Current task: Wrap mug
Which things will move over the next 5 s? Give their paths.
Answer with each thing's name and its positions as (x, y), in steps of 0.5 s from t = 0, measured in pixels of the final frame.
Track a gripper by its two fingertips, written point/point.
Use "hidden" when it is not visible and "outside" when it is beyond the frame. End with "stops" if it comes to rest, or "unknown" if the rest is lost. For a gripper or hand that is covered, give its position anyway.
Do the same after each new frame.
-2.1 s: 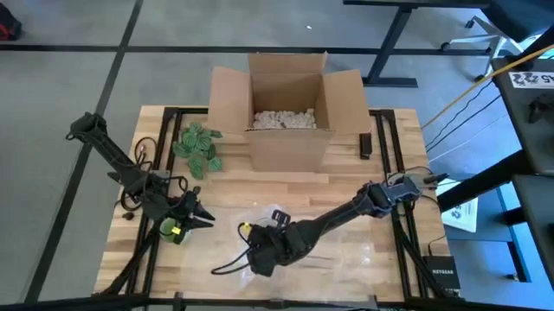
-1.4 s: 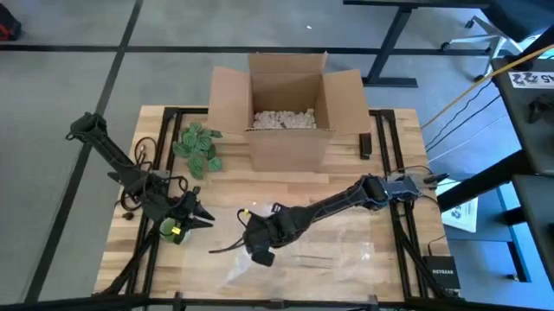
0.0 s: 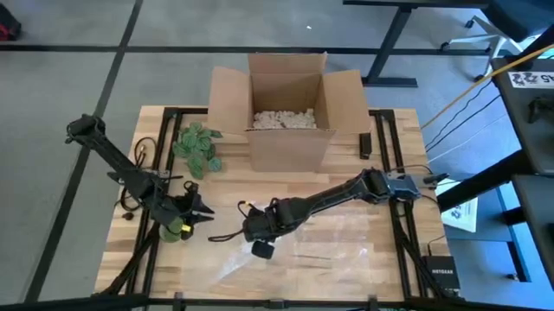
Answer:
left gripper: (215, 213)/(214, 219) (205, 202)/(204, 208) (200, 205)/(198, 210) (209, 208)/(206, 211) (217, 214)/(214, 216) (224, 220)/(222, 222) stops

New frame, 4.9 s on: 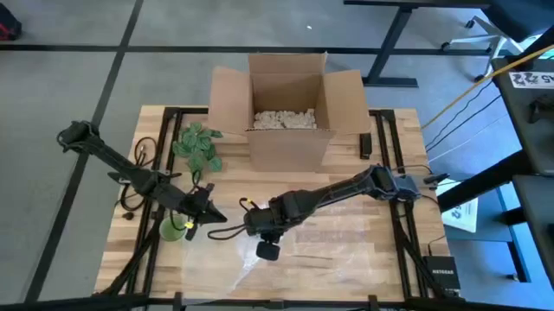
left gripper: (228, 219)/(227, 221) (227, 219)/(226, 221) (227, 219)/(226, 221) (229, 216)/(228, 219) (237, 219)/(235, 222) (252, 228)/(250, 232) (262, 226)/(260, 232) (262, 224)/(260, 230) (262, 222)/(260, 228) (256, 220)/(253, 225) (239, 218)/(237, 222)
right gripper: (258, 232)/(261, 234) (260, 226)/(262, 229) (262, 221)/(264, 223) (262, 219)/(265, 221) (262, 218)/(265, 220) (261, 218)/(264, 219) (261, 219)/(264, 221) (261, 223)/(264, 224) stops

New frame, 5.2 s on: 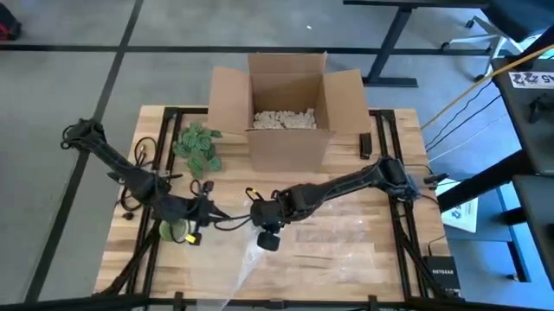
left gripper: (232, 217)/(230, 220) (229, 212)/(227, 214) (229, 211)/(227, 213) (232, 213)/(230, 216) (243, 216)/(241, 221) (255, 219)/(251, 227) (263, 221)/(259, 230) (267, 221)/(262, 230) (263, 219)/(259, 227) (252, 220)/(250, 225) (243, 222)/(241, 226)
right gripper: (261, 226)/(264, 228) (266, 222)/(268, 224) (267, 219)/(269, 221) (267, 218)/(269, 219) (268, 218)/(270, 220) (269, 218)/(272, 220) (274, 220)/(276, 221) (279, 220)/(282, 222) stops

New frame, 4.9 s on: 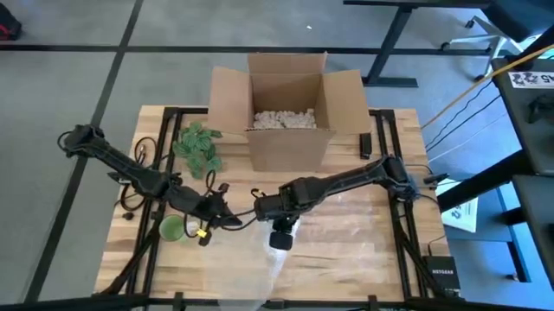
left gripper: (243, 222)/(241, 225) (241, 223)/(240, 226) (239, 224)/(238, 227) (234, 230)/(232, 233) (232, 231)/(230, 234) (226, 231)/(224, 234) (219, 238)/(217, 242) (220, 265)/(217, 269) (221, 292)/(218, 296) (224, 286)/(221, 297) (228, 275)/(226, 286)

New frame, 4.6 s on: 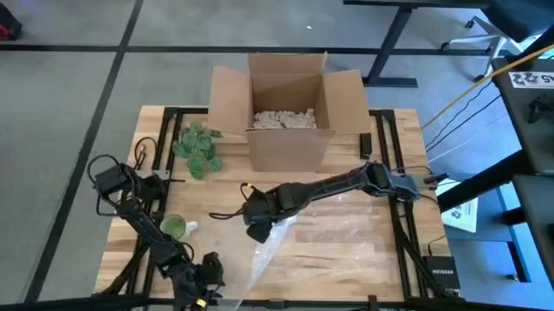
left gripper: (224, 284)/(222, 297) (229, 273)/(227, 283) (234, 262)/(231, 268) (239, 251)/(236, 254) (246, 232)/(244, 235) (249, 219)/(248, 224) (250, 220)/(248, 225) (250, 221)/(248, 225) (249, 215)/(247, 219) (249, 209)/(246, 213) (253, 212)/(251, 218)

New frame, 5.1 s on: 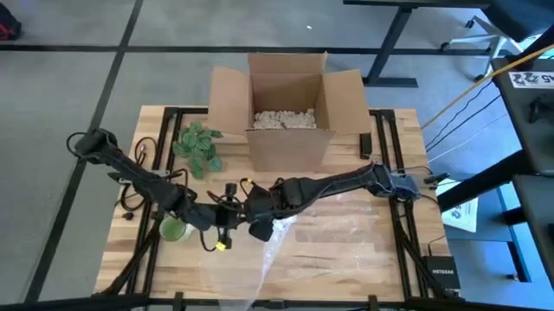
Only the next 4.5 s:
left gripper: (255, 213)/(252, 219) (261, 212)/(259, 217) (263, 211)/(262, 215) (264, 211)/(263, 214) (264, 211)/(263, 214) (261, 211)/(260, 214) (261, 211)/(260, 215) (262, 212)/(261, 215) (261, 214)/(259, 217) (252, 224)/(250, 227)
right gripper: (274, 217)/(277, 219) (273, 216)/(275, 218) (272, 215)/(276, 218) (272, 221)/(279, 224) (267, 245)/(278, 248) (261, 261)/(272, 263) (275, 260)/(288, 263) (294, 256)/(308, 260) (310, 248)/(328, 247) (320, 223)/(343, 223)

